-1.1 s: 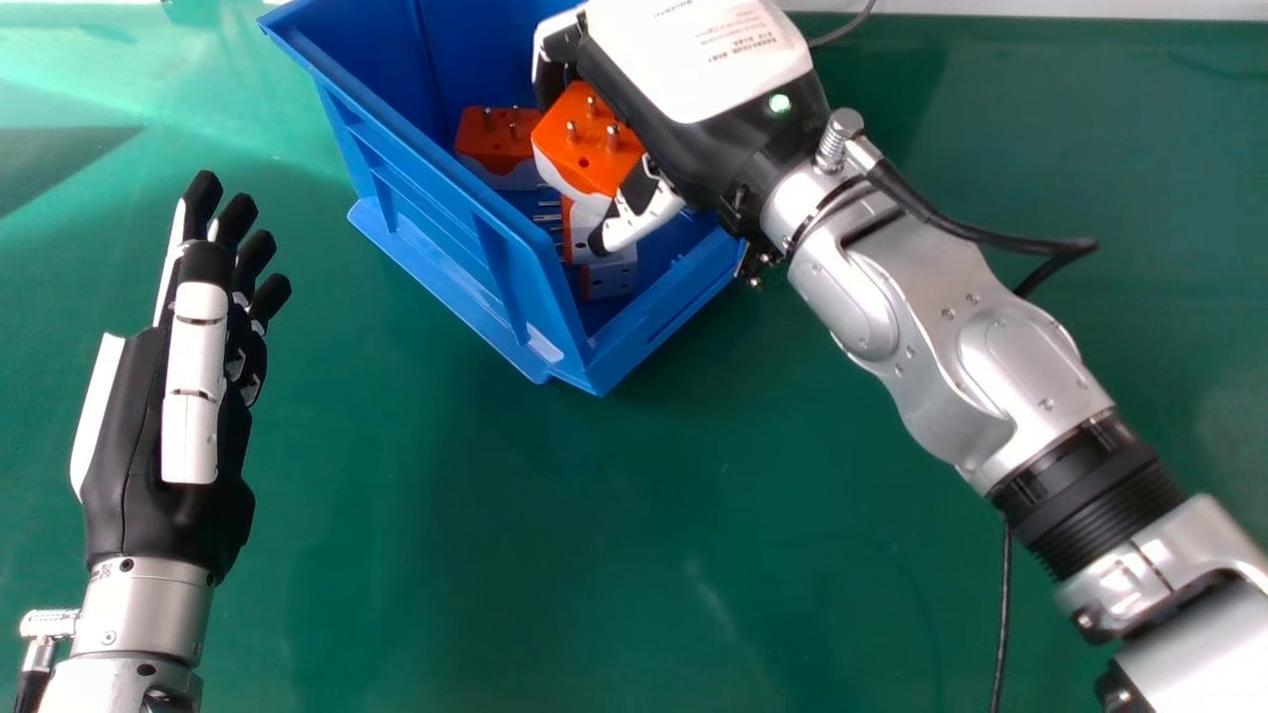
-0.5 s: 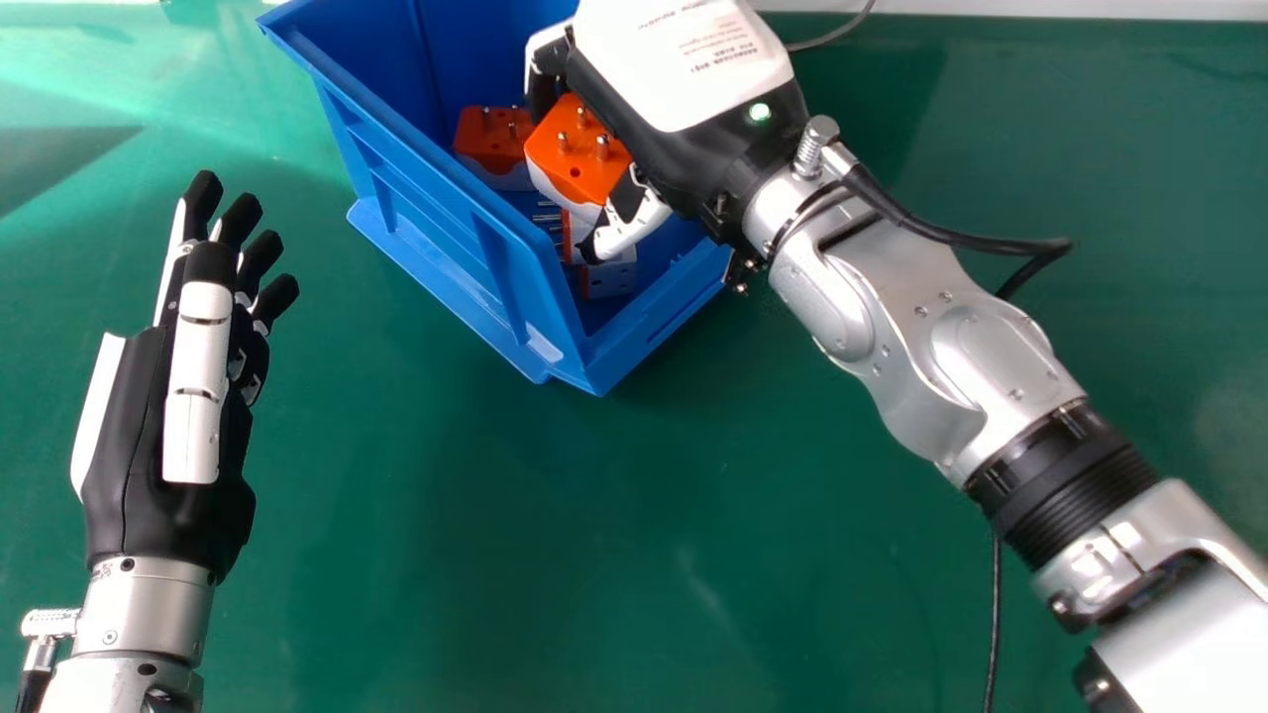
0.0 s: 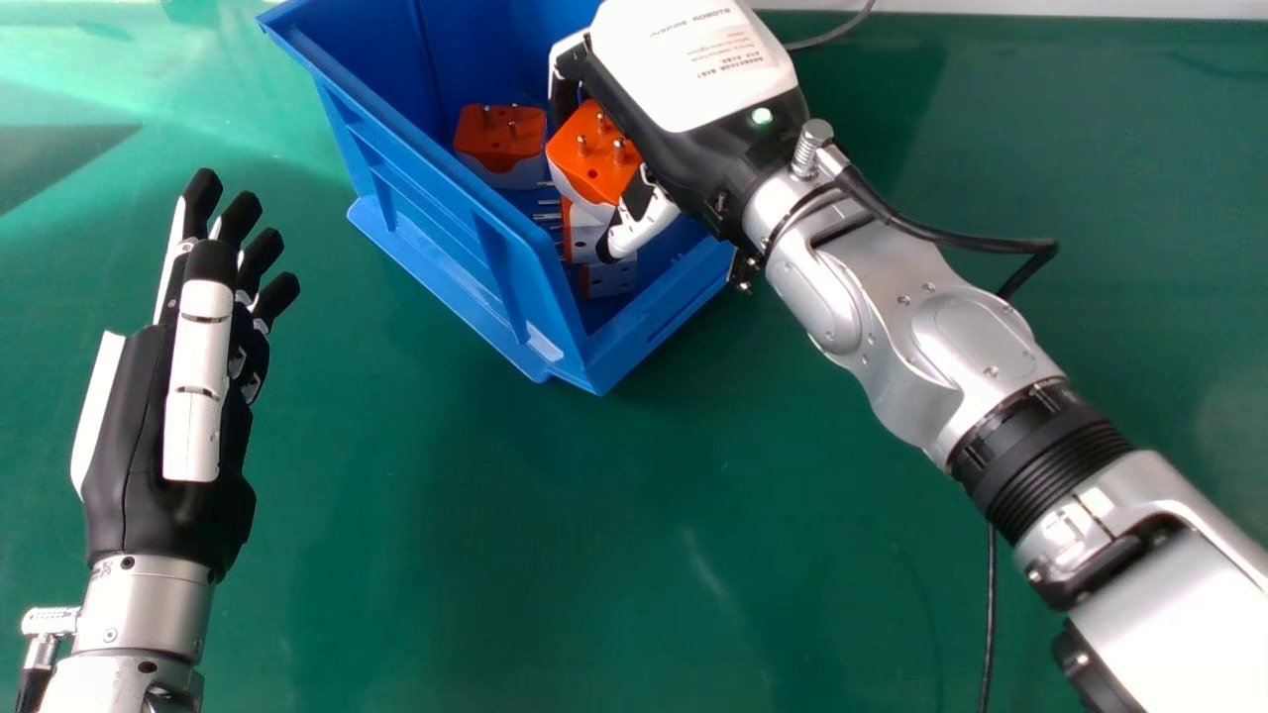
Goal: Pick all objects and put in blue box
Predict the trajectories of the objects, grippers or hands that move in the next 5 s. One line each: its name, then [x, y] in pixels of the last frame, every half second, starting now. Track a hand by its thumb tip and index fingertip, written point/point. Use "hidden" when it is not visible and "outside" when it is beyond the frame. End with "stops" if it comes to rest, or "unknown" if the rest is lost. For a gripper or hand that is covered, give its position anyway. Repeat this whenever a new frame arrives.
orange and white plug adapter: [596, 158] [608, 155] [634, 184] [598, 180] stops
left robot hand: [210, 246]/[206, 174] [212, 248]/[208, 178] [212, 248]/[208, 179] [211, 246]/[207, 176] [209, 242]/[203, 171] [211, 240]/[207, 167] [220, 240]/[214, 168] [224, 244]/[216, 175] [257, 252]/[240, 178] [251, 273]/[242, 200] [238, 287]/[236, 218]
right robot hand: [604, 252]/[561, 111] [618, 240]/[577, 107] [612, 240]/[552, 33] [602, 239]/[552, 0] [602, 228]/[551, 0] [647, 251]/[576, 0] [712, 337]/[665, 3] [746, 399]/[860, 69] [862, 334]/[1011, 134] [1043, 271]/[1071, 161] [1100, 252]/[1093, 159]

